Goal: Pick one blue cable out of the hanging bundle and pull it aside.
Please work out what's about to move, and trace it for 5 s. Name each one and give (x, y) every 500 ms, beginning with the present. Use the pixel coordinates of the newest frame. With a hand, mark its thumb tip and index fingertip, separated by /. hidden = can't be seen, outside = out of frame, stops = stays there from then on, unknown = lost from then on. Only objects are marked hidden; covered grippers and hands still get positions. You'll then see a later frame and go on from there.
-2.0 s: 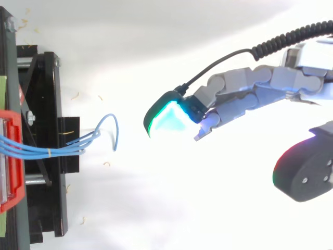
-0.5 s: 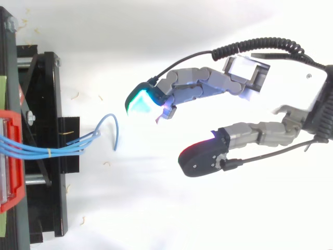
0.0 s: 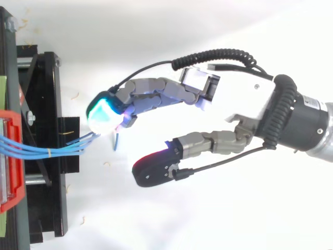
single blue cable: (70, 146) (70, 146) (67, 152) (65, 161) (66, 168) (65, 165) (65, 167) (66, 167) (66, 161) (66, 166) (68, 158)
tied blue cable bundle: (52, 152) (52, 152) (49, 157) (50, 163) (56, 170) (56, 168) (55, 169) (56, 168) (56, 163) (56, 166) (58, 159)
five-fingered robot hand: (129, 164)/(96, 131) (108, 176)/(73, 142) (94, 186)/(56, 151) (86, 190)/(51, 162) (78, 196)/(48, 175) (71, 196)/(46, 177) (63, 200)/(42, 186) (58, 199)/(45, 189) (54, 190)/(45, 185) (51, 195)/(41, 188) (49, 184)/(46, 183)

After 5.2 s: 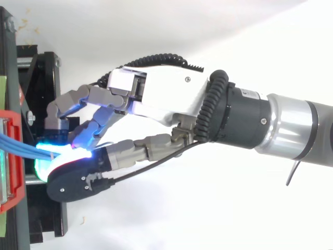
single blue cable: (69, 155) (70, 149) (71, 145) (72, 142) (71, 144) (70, 155) (70, 156) (71, 153) (72, 149) (74, 141) (74, 135)
tied blue cable bundle: (59, 157) (61, 150) (61, 148) (62, 145) (62, 147) (61, 156) (61, 157) (61, 155) (62, 152) (63, 145) (64, 141)
five-fingered robot hand: (48, 180)/(48, 181) (62, 185)/(58, 175) (52, 162)/(58, 174) (50, 163)/(56, 170) (59, 167)/(65, 174) (65, 172)/(66, 187) (64, 171)/(61, 185) (58, 172)/(61, 180) (53, 173)/(63, 177) (50, 157)/(63, 170) (53, 157)/(63, 166)

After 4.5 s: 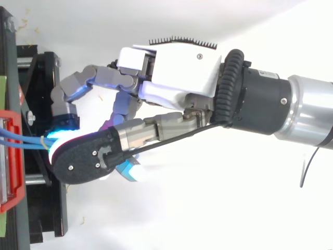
single blue cable: (74, 141) (74, 135) (74, 130) (73, 127) (73, 120) (73, 119) stops
tied blue cable bundle: (63, 145) (64, 141) (64, 136) (64, 132) (65, 125) stops
five-fingered robot hand: (50, 157)/(63, 170) (53, 157)/(63, 166) (56, 156)/(62, 163) (53, 146)/(62, 159) (47, 133)/(56, 149) (54, 135)/(61, 148) (59, 140)/(66, 149) (58, 144)/(65, 148) (60, 151)/(61, 148) (61, 146)/(62, 149) (53, 117)/(70, 147)

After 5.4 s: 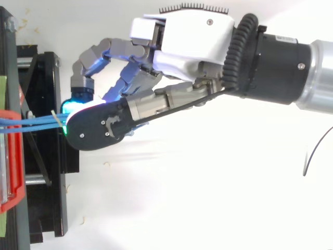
single blue cable: (74, 115) (75, 126) (75, 134) (75, 139) (75, 141) (76, 143) (76, 145) (76, 145) (77, 143) (78, 141) (79, 139)
tied blue cable bundle: (67, 122) (67, 134) (66, 141) (66, 146) (66, 148) (67, 150) (66, 155) (66, 156) (67, 153) stops
five-fingered robot hand: (66, 125)/(76, 142) (60, 135)/(61, 152) (60, 154)/(54, 159) (56, 152)/(54, 166) (60, 160)/(59, 166) (63, 165)/(65, 167) (71, 174)/(59, 168) (82, 185)/(59, 168) (63, 158)/(61, 169) (59, 156)/(67, 167) (75, 167)/(77, 164)

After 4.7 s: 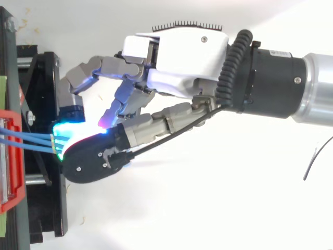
single blue cable: (78, 140) (80, 137) (81, 139) (81, 139) (81, 140) (81, 145) (81, 148) (81, 146) (81, 148) stops
tied blue cable bundle: (68, 150) (70, 152) (70, 154) (70, 154) (70, 157) (69, 160) (69, 164) stops
five-fingered robot hand: (62, 158)/(70, 165) (84, 172)/(82, 163) (97, 183)/(86, 165) (93, 181)/(87, 165) (79, 168)/(84, 166) (73, 171)/(82, 170) (77, 181)/(82, 172) (79, 181)/(82, 170) (79, 179)/(81, 172) (81, 180)/(82, 173) (90, 189)/(82, 173)

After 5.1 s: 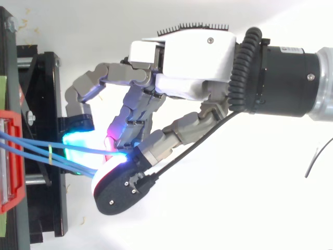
single blue cable: (81, 149) (82, 149) (82, 148) (82, 147) (87, 143) (94, 137) (101, 130) (100, 130) (96, 131) (95, 134) (95, 135)
tied blue cable bundle: (69, 166) (69, 167) (70, 167) (70, 167) (73, 163) (78, 156) (83, 149) (82, 152) (80, 155) stops
five-fingered robot hand: (93, 191)/(82, 173) (92, 188)/(82, 173) (87, 177)/(85, 173) (81, 167)/(86, 173) (86, 158)/(92, 168) (96, 147)/(102, 160) (107, 136)/(112, 152) (107, 138)/(115, 151) (109, 143)/(118, 152) (111, 149)/(119, 153) (112, 152)/(120, 154)

